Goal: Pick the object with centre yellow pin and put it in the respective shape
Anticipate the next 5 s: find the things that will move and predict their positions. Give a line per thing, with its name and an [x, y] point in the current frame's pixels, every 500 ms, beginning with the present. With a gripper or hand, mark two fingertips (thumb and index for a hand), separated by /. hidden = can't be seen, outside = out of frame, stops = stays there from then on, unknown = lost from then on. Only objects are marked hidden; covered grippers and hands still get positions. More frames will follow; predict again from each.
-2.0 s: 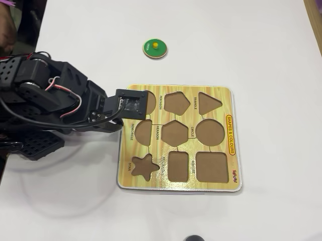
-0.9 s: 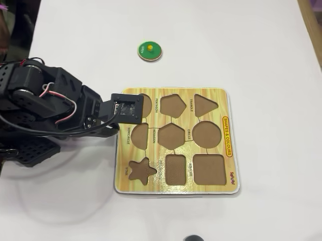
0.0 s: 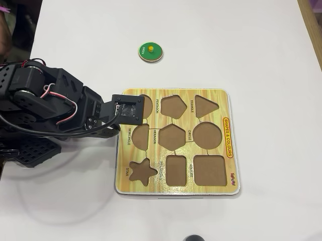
green disc with yellow pin: [151, 52] [151, 52] [151, 52] [148, 63] [147, 74] [149, 84] [150, 94] [149, 88] [150, 84] [155, 85] [159, 86]
black robot gripper: [119, 129]/[118, 133] [119, 128]/[118, 133] [119, 128]/[118, 133] [117, 138]/[116, 143] [117, 148]/[116, 153] [118, 157]/[117, 162] [119, 168]/[118, 173] [118, 162]/[117, 167] [119, 158]/[118, 163] [122, 159]/[121, 164] [125, 160]/[123, 164]
human hand with purple wristband: [6, 53]/[1, 58] [6, 44]/[1, 48] [15, 46]/[7, 47] [14, 60]/[5, 60] [12, 74]/[4, 73] [8, 88]/[1, 93] [9, 98]/[1, 96] [19, 83]/[7, 75] [24, 76]/[10, 66] [24, 77]/[11, 69] [25, 79]/[12, 73]

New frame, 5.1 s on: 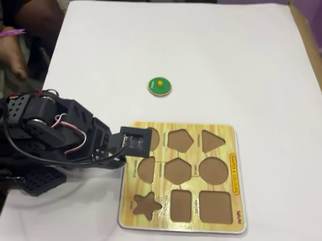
green disc with yellow pin: [159, 86] [158, 106] [158, 122] [159, 113] [150, 75] stops
black robot gripper: [125, 160]/[124, 165] [125, 179]/[123, 184] [125, 194]/[123, 199] [125, 186]/[124, 190] [120, 150]/[119, 155] [120, 150]/[119, 155] [120, 150]/[119, 155] [120, 150]/[119, 155] [120, 150]/[119, 155] [119, 150]/[118, 155] [114, 146]/[113, 151]
human hand with purple wristband: [25, 79]/[12, 73] [24, 101]/[12, 93] [21, 121]/[10, 112] [11, 117]/[6, 112] [4, 78]/[0, 81] [7, 82]/[1, 84] [10, 81]/[2, 80] [11, 79]/[3, 77] [11, 79]/[3, 78] [10, 78]/[3, 77] [11, 76]/[4, 75]

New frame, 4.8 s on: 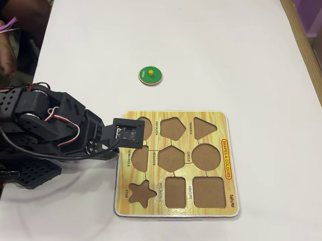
black robot gripper: [118, 151]/[117, 155] [107, 140]/[107, 144] [132, 127]/[132, 131] [144, 99]/[146, 102] [151, 80]/[154, 81] [148, 72]/[151, 73] [146, 66]/[149, 67] [147, 68]/[150, 69] [146, 71]/[150, 73] [149, 68]/[157, 74] [149, 72]/[157, 79]
human hand with purple wristband: [11, 76]/[4, 75] outside outside outside outside outside [11, 73]/[4, 68] [12, 74]/[5, 69] [12, 75]/[5, 70] [12, 75]/[5, 70] [10, 76]/[3, 75]

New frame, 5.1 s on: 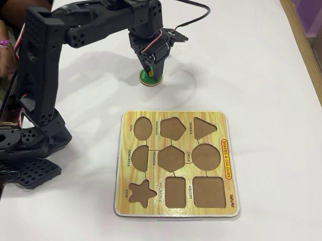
green disc with yellow pin: [150, 76] [150, 76] [159, 81] [184, 98] [193, 119] [196, 141] [200, 158] [204, 158] [209, 158] [209, 155] [208, 149]
black robot gripper: [148, 73]/[156, 80] [148, 74]/[152, 77] [157, 78]/[161, 82] [183, 96]/[186, 100] [192, 117]/[194, 121] [196, 137]/[197, 142] [200, 154]/[201, 159] [203, 154]/[206, 159] [207, 154]/[211, 159] [207, 150]/[212, 155] [206, 144]/[211, 149]

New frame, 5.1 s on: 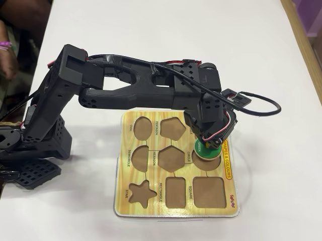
green disc with yellow pin: [208, 148] [207, 157] stops
black robot gripper: [205, 143]/[210, 148] [205, 153]/[210, 158] [203, 153]/[208, 158] [203, 152]/[215, 163] [207, 142]/[226, 155] [185, 120]/[203, 135] [165, 122]/[176, 137] [146, 124]/[150, 140] [130, 127]/[128, 144] [128, 134]/[124, 151] [125, 142]/[121, 157]
human hand with purple wristband: [13, 79]/[6, 78] [20, 74]/[10, 70] [22, 72]/[12, 69] [22, 71]/[12, 68] [24, 69]/[13, 68] outside outside outside outside outside outside

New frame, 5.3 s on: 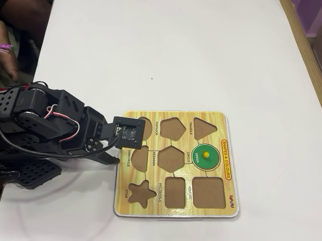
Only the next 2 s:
black robot gripper: [123, 146]/[119, 161] [122, 147]/[119, 157] [122, 147]/[120, 154] stops

